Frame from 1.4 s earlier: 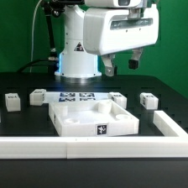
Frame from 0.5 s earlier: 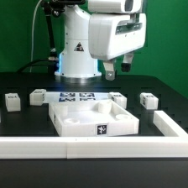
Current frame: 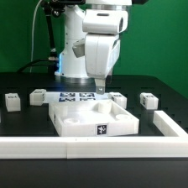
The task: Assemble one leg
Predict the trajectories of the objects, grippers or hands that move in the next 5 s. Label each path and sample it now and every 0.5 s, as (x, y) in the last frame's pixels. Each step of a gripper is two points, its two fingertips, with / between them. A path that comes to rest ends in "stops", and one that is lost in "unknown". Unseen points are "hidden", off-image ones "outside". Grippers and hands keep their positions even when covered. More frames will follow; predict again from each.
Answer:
white square tabletop: (92, 118) (92, 118) (92, 118) (92, 118) (92, 118) (92, 118) (90, 118) (91, 118) (107, 121) (116, 124) (126, 127)
gripper: (102, 92)/(106, 84) (102, 95)/(101, 88) (99, 96)/(94, 90) (94, 100)/(88, 94) (83, 109)/(77, 102) (82, 111)/(78, 105) (80, 108)/(80, 108) (80, 108)/(80, 108) (96, 111)/(96, 110) (113, 114)/(112, 114) (117, 117)/(117, 116)

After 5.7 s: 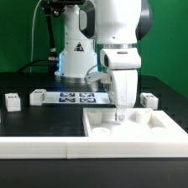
gripper: (120, 121)/(114, 113) (122, 111)/(118, 105) (130, 98)/(128, 94) (125, 98)/(133, 94) (130, 97)/(150, 93) (141, 95)/(166, 92) (145, 98)/(169, 95) (142, 97)/(166, 95) (144, 97)/(168, 95) (140, 101)/(164, 100) (140, 104)/(163, 103)

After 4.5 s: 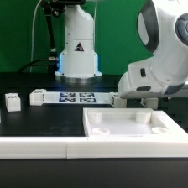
white tagged table leg: (149, 101) (149, 100) (149, 100) (149, 99) (150, 85) (150, 77) (150, 76) (149, 77) (146, 81) (154, 88) (159, 97)
gripper: (140, 101)/(164, 100) (140, 104)/(163, 103) (146, 104)/(157, 103) (146, 100)/(157, 99) (147, 78)/(158, 77) (146, 80)/(158, 78) (147, 68)/(160, 66) (142, 72)/(155, 70) (139, 71)/(153, 70) (148, 76)/(162, 75) (155, 89)/(170, 87)

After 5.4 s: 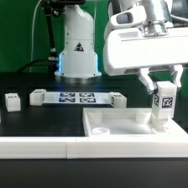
white tagged table leg: (164, 105) (163, 106) (164, 107) (162, 112) stops
gripper: (158, 92)/(173, 91) (157, 94)/(172, 92) (157, 94)/(173, 93) (155, 101)/(169, 100) (149, 103)/(174, 100) (145, 103)/(178, 100) (149, 89)/(182, 86) (147, 97)/(181, 91) (144, 101)/(178, 95) (150, 101)/(172, 97) (153, 101)/(169, 98)

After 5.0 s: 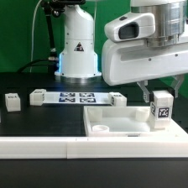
gripper: (153, 101)/(169, 98) (154, 99)/(170, 100) (157, 98)/(170, 101) (155, 98)/(174, 102) (147, 99)/(182, 101) (146, 102)/(182, 99) (143, 105)/(175, 99) (152, 103)/(166, 101) (150, 103)/(166, 102) (152, 103)/(168, 103) (155, 103)/(166, 104)

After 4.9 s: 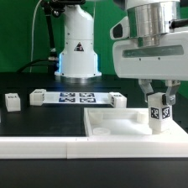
white tagged table leg: (160, 116) (163, 117) stops
gripper: (154, 103)/(166, 104) (153, 102)/(168, 105) (144, 103)/(177, 104) (141, 107)/(177, 107) (143, 110)/(176, 107) (148, 110)/(170, 108) (152, 109)/(168, 109) (156, 109)/(172, 111) (158, 109)/(171, 113) (158, 108)/(173, 113) (149, 106)/(182, 112)

